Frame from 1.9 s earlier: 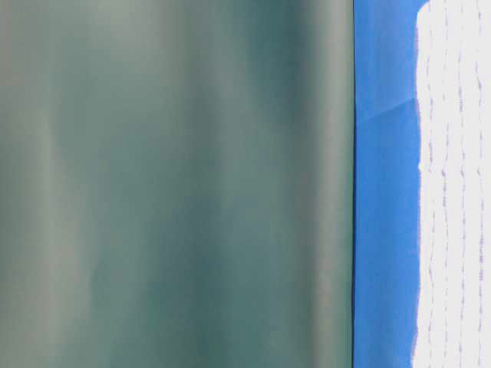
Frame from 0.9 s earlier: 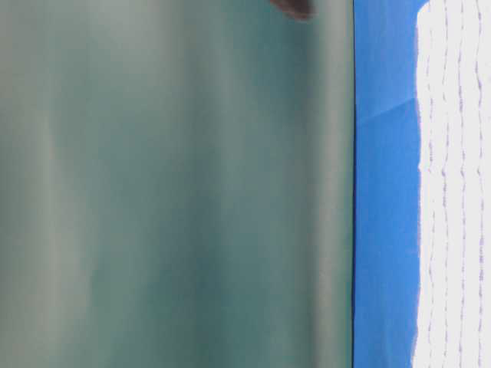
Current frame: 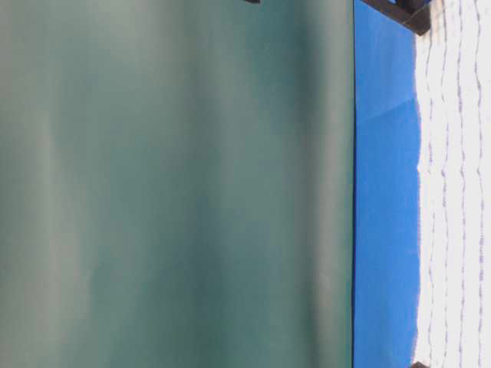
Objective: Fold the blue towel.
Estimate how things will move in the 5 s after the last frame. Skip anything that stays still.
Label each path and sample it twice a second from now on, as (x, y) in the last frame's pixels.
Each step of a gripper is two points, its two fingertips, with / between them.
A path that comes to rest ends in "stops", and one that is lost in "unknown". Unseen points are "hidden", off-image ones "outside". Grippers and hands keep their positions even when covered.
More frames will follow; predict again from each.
white towel with blue stripes: (468, 188) (466, 188) (460, 188) (453, 190) (453, 189) (487, 184) stops
left gripper: (418, 364)/(423, 366) (417, 363)/(420, 366) (390, 355)/(397, 359) (377, 363)/(383, 366) outside outside outside outside outside outside outside
right gripper: (420, 31)/(425, 31) (416, 31)/(421, 31) (391, 28)/(398, 28) (394, 15)/(400, 13) outside outside outside outside outside outside outside

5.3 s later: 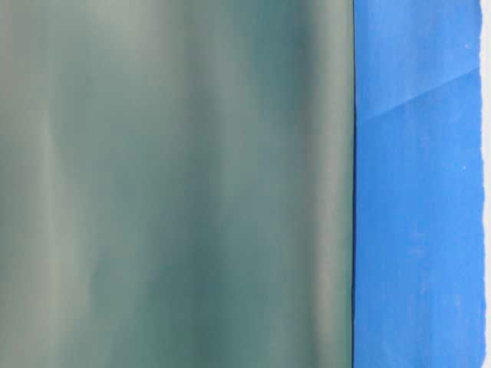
white towel with blue stripes: (488, 184) (487, 184) (448, 190) (428, 192) (419, 186) (410, 179) (407, 138) (398, 77) (397, 51) (426, 94) (439, 130)
left gripper: outside outside outside outside outside (296, 202)/(304, 209) (290, 126)/(299, 132) (293, 29)/(303, 32) (325, 0)/(335, 0) (385, 42)/(397, 46) (377, 102)/(389, 108)
right gripper: outside outside outside outside outside (274, 91)/(279, 89) (267, 118)/(273, 115) (267, 132)/(272, 130) (280, 121)/(285, 118) (302, 161)/(306, 158) (299, 174)/(304, 171)

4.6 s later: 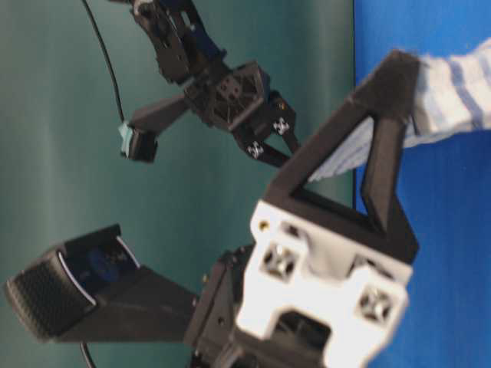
white towel with blue stripes: (433, 107) (441, 136) (448, 165) (453, 182) (453, 182) (453, 182) (452, 182) (451, 182) (449, 181) (444, 180) (439, 179)
left gripper: (400, 54)/(412, 59) (370, 116)/(382, 123) (340, 179)/(352, 186) (295, 237)/(306, 245) (283, 249)/(292, 255) (300, 240)/(308, 244) (322, 232)/(328, 235) (349, 224)/(354, 227) (376, 217)/(380, 220) (368, 216)/(373, 219) (352, 217)/(358, 220)
right gripper: (307, 173)/(311, 170) (297, 175)/(302, 172) (287, 176)/(293, 173) (266, 147)/(271, 143) (274, 122)/(279, 119) (305, 122)/(310, 119) (333, 124)/(338, 121) (355, 128)/(360, 125) (376, 133)/(381, 130) (369, 135)/(374, 132) (355, 136)/(360, 133)

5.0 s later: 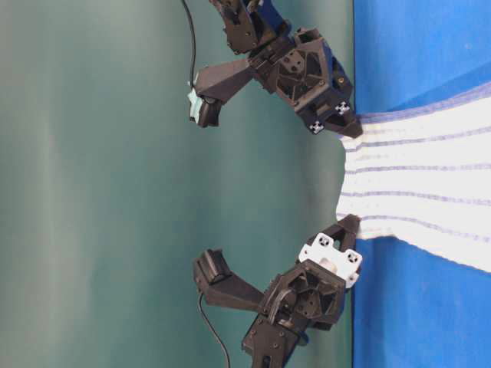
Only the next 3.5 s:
white towel with blue stripes: (439, 179) (438, 181) (451, 177) (466, 172) (470, 170) (473, 179) (474, 184) (474, 184)
left gripper: (352, 217)/(357, 220) (362, 227)/(368, 231) (411, 241)/(421, 247) (460, 254)/(473, 261) (465, 253)/(479, 261) (455, 254)/(482, 265) (365, 288)/(389, 315) (284, 320)/(295, 362)
right gripper: (354, 136)/(360, 133) (371, 131)/(377, 128) (405, 123)/(413, 119) (443, 113)/(453, 108) (460, 108)/(471, 102) (448, 104)/(476, 105) (352, 75)/(379, 65) (267, 48)/(284, 25)

